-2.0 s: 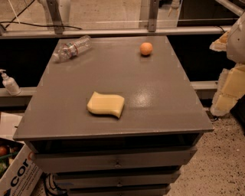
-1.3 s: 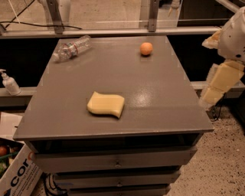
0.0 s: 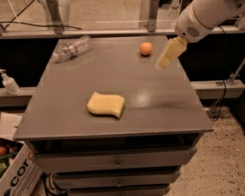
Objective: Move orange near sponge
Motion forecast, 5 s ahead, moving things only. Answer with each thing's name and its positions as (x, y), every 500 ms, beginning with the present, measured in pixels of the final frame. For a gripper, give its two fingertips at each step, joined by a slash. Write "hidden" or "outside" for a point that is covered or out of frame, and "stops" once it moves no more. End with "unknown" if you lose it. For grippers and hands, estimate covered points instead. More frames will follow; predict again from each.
robot gripper: (158, 67)/(172, 24) (156, 66)/(173, 26) (154, 64)/(173, 28) (149, 60)/(168, 32) (142, 59)/(161, 36) (140, 59)/(158, 38) (134, 60)/(148, 39) (134, 58)/(148, 37) (135, 58)/(150, 37) (136, 57)/(151, 38) (139, 54)/(150, 40)

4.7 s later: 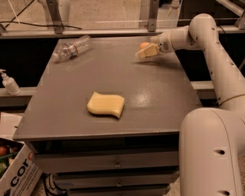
orange: (146, 48) (147, 49) (149, 49) (152, 48) (157, 53) (155, 55) (152, 57) (155, 64) (157, 74) (149, 91) (140, 100)
robot gripper: (137, 56)/(151, 39) (141, 53)/(150, 41) (145, 51)/(150, 42) (148, 50)/(153, 42) (153, 55)/(158, 46) (150, 57)/(155, 48) (148, 59)/(153, 50) (151, 65)/(155, 56) (153, 76)/(157, 66) (145, 94)/(149, 82) (135, 104)/(139, 91)

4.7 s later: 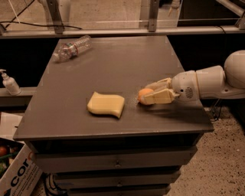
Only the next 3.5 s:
orange: (146, 96) (136, 103) (130, 104) (128, 103) (129, 101) (131, 103) (135, 109) (137, 111)
robot gripper: (142, 100)/(146, 87) (131, 107)/(135, 93) (125, 109)/(129, 95) (123, 108)/(126, 93) (125, 106)/(127, 91) (128, 109)/(131, 88) (135, 118)/(138, 82) (141, 116)/(144, 79)

